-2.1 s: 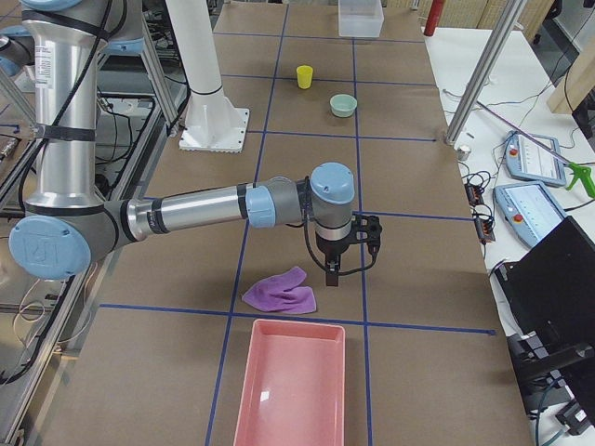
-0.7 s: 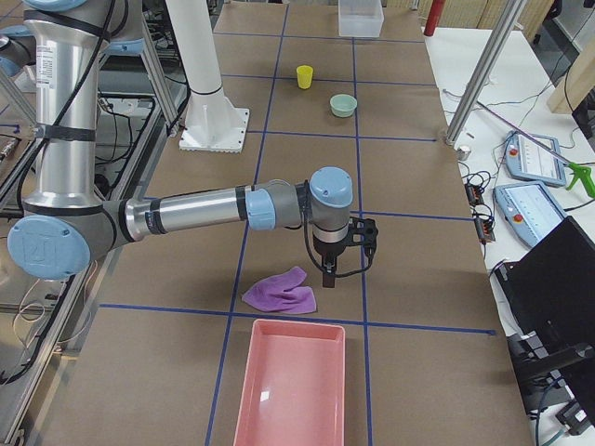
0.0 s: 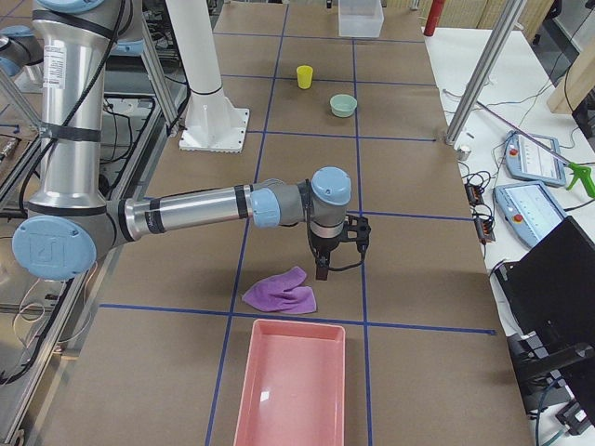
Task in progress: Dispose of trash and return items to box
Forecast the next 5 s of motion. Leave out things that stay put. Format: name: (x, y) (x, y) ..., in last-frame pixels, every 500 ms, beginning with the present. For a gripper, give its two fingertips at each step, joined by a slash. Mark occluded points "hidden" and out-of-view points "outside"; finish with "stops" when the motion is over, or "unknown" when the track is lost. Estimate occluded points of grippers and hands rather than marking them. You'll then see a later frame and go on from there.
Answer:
yellow cup: (304, 76) (304, 76) (304, 76) (304, 76) (303, 76) (303, 76) (303, 77) (303, 77) (313, 60) (329, 33) (347, 7)
left gripper: (322, 280)/(322, 276) (321, 279)/(321, 275) (321, 279)/(321, 275) (321, 278)/(321, 275) (321, 278)/(321, 274) (321, 278)/(321, 274) (320, 278)/(320, 274) (320, 278)/(320, 274) (321, 277)/(321, 273) (325, 263)/(325, 260) (331, 239)/(332, 236)
right gripper: (329, 8)/(329, 7) (318, 40)/(318, 37) (311, 62)/(311, 59) (310, 66)/(310, 63) (309, 71)/(309, 67) (307, 72)/(307, 69) (306, 73)/(306, 70) (304, 73)/(304, 71) (314, 55)/(314, 53) (330, 27)/(330, 25) (346, 2)/(346, 0)

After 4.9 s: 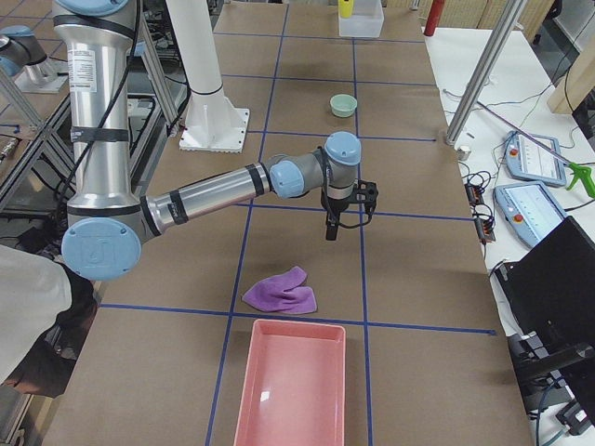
yellow cup: (345, 7) (353, 6) (359, 7) (361, 13) (361, 14) (359, 12) (359, 11) (360, 11) hidden hidden hidden
purple cloth: (281, 293) (281, 293) (281, 293) (281, 293) (281, 293) (281, 293) (290, 291) (301, 291) (299, 330) (298, 358) (296, 367)
left gripper: (331, 240)/(332, 237) (330, 237)/(331, 234) (323, 248)/(324, 244) (303, 286)/(305, 281) (294, 300)/(295, 294) (289, 301)/(290, 297) (294, 299)/(295, 296) (303, 299)/(304, 296) (312, 338)/(312, 334) (317, 366)/(317, 362) (317, 377)/(317, 373)
right gripper: (346, 2)/(346, 0) outside outside outside outside outside outside (377, 27)/(377, 23) (366, 59)/(364, 55) (356, 81)/(354, 78) (349, 88)/(347, 85)

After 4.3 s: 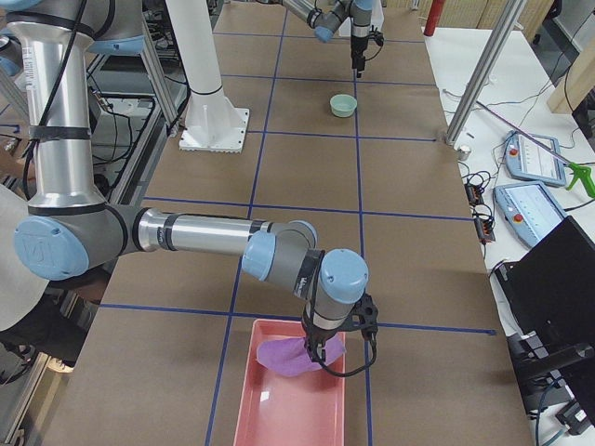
pale green bowl: (343, 105) (342, 105) (341, 106) (339, 106) (349, 72) (359, 35) (363, 14) (359, 13) (355, 12) (353, 13) (353, 17)
purple cloth: (298, 354) (297, 363) (295, 372) (294, 381) stops
left gripper: (317, 361)/(317, 358) (317, 372)/(317, 368) (318, 383)/(318, 379) (318, 394)/(318, 390) (324, 376)/(324, 370) (330, 356)/(330, 348) (333, 336)/(332, 327) (330, 316)/(330, 309) (328, 296)/(328, 291) (326, 286)/(326, 282) (323, 281)/(324, 277)
right gripper: (359, 78)/(356, 75) (352, 85)/(350, 83) (344, 93)/(343, 90) (337, 100)/(337, 97) (347, 66)/(347, 64) (359, 30)/(358, 28) (364, 9)/(363, 8) (360, 8)/(359, 6) (356, 6)/(355, 4) outside outside

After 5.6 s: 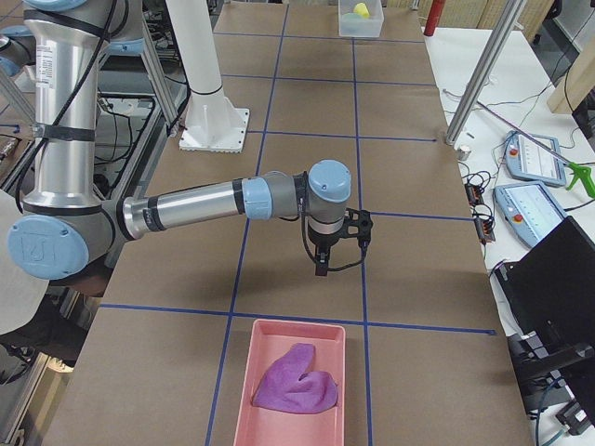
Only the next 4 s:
left gripper: (321, 275)/(322, 272) (313, 281)/(314, 277) (309, 286)/(310, 282) (305, 291)/(306, 287) stops

